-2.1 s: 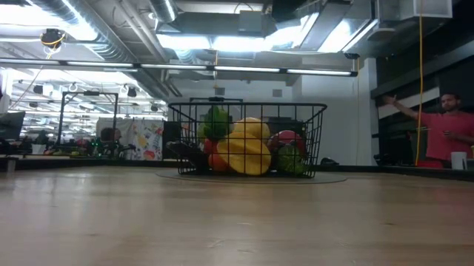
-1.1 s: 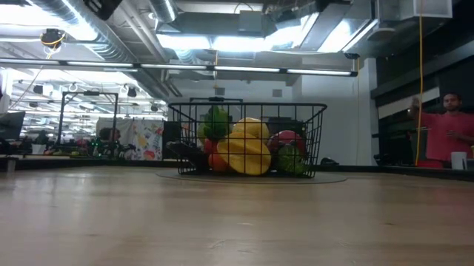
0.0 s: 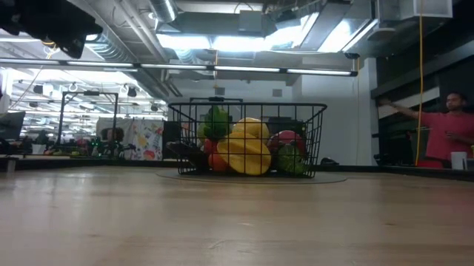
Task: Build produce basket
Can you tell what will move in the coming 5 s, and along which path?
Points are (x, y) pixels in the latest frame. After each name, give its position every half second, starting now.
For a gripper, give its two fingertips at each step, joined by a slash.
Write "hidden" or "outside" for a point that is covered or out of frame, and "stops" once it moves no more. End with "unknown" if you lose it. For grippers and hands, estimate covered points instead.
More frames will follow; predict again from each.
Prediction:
robot's left gripper: (102, 27)/(96, 20) (101, 36)/(93, 28) (103, 41)/(94, 33) (103, 43)/(93, 36) (103, 43)/(94, 36) (103, 45)/(94, 38) (103, 46)/(95, 39) (105, 47)/(96, 40) (105, 48)/(96, 42) (103, 62)/(95, 56) (104, 71)/(96, 66)
robot's right gripper: outside outside outside (378, 35)/(376, 41) (362, 38)/(357, 50) (374, 34)/(363, 48) (393, 23)/(380, 36) (395, 42)/(384, 53) (399, 56)/(388, 66) (389, 81)/(381, 88) (388, 82)/(380, 89)

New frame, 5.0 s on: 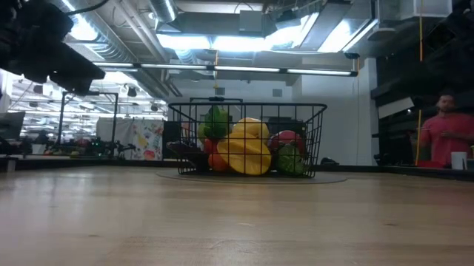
robot's left gripper: (104, 71)/(96, 66) (107, 86)/(100, 81) stops

